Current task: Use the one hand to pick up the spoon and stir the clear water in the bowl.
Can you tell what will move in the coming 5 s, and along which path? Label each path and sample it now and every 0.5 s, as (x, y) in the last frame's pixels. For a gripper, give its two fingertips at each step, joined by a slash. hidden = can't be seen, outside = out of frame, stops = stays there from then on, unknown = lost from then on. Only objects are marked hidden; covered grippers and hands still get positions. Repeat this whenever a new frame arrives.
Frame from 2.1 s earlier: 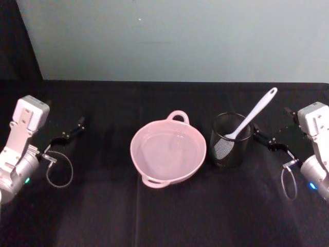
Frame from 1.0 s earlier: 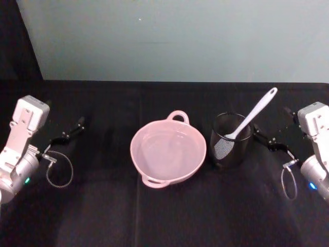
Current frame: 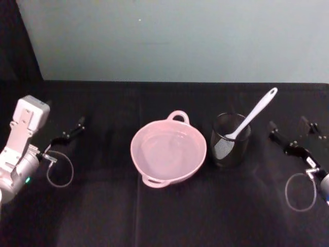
white plastic spoon: (244, 124) (244, 124) (244, 124) (244, 124) (244, 124) (243, 122) (241, 110) (241, 93) (242, 87) (242, 87) (215, 79)
robot's right gripper: (269, 126)/(299, 120) (263, 105)/(281, 111) (260, 86)/(273, 96) (253, 84)/(266, 94) (261, 90)/(269, 95) (264, 92)/(266, 93) (257, 77)/(260, 77) (244, 54)/(247, 52) (244, 51)/(247, 49) (244, 51)/(247, 49) (219, 41)/(222, 38)

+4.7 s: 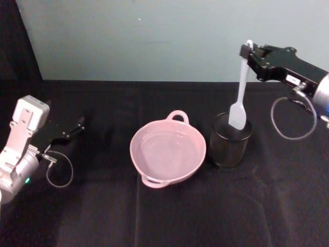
white plastic spoon: (241, 87) (197, 74) (175, 104) (158, 125) (162, 113) (176, 114) (162, 125) (154, 120) (174, 112) (173, 122) (153, 126)
robot's right gripper: (242, 51)/(245, 49) (193, 39)/(197, 37) (157, 79)/(160, 76) (150, 98)/(152, 95) (158, 82)/(160, 80) (182, 83)/(185, 81) (155, 102)/(157, 99) (142, 93)/(145, 90) (175, 79)/(177, 77) (175, 93)/(178, 90) (139, 103)/(142, 100)

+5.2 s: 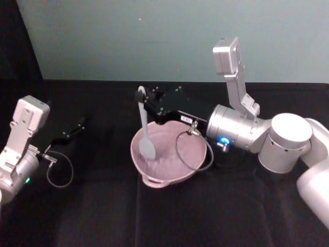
white plastic spoon: (144, 125) (149, 126) (153, 128) (156, 127) (156, 117) (175, 112) (176, 121) (154, 126) (157, 118) (178, 113) (173, 121)
robot's right gripper: (136, 95)/(139, 92) (165, 78)/(168, 76) (181, 85)/(184, 83) (142, 102)/(145, 99) (141, 88)/(144, 86) (176, 80)/(178, 78) (176, 91)/(179, 89) (138, 102)/(141, 98) (147, 88)/(150, 85) (182, 82)/(185, 80) (174, 94)/(177, 91)

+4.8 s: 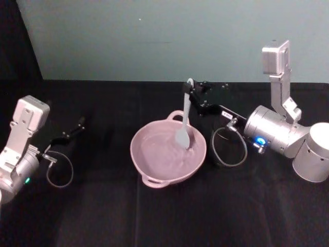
white plastic spoon: (186, 115) (153, 130) (149, 123) (178, 114) (179, 120) (154, 130) (154, 123) (174, 114) (168, 121) (155, 120) (184, 93)
robot's right gripper: (184, 87)/(187, 85) (149, 103)/(151, 100) (140, 94)/(143, 91) (183, 81)/(186, 79) (179, 90)/(182, 88) (138, 107)/(141, 104) (134, 92)/(137, 89) (175, 79)/(178, 77) (163, 93)/(166, 91) (135, 100)/(138, 97) (178, 49)/(182, 46)

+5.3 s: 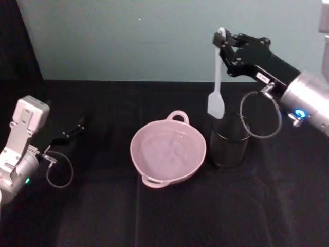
white plastic spoon: (218, 75) (235, 93) (239, 113) (240, 119) (240, 122) stops
robot's right gripper: (217, 38)/(220, 36) (236, 57)/(240, 55) (248, 75)/(251, 75) (256, 82)/(259, 83) (256, 86)/(259, 87) (254, 90)/(265, 94) (257, 114)/(276, 116) (267, 145)/(292, 136) (262, 118)/(290, 102) (260, 116)/(287, 99) (260, 116)/(288, 99)

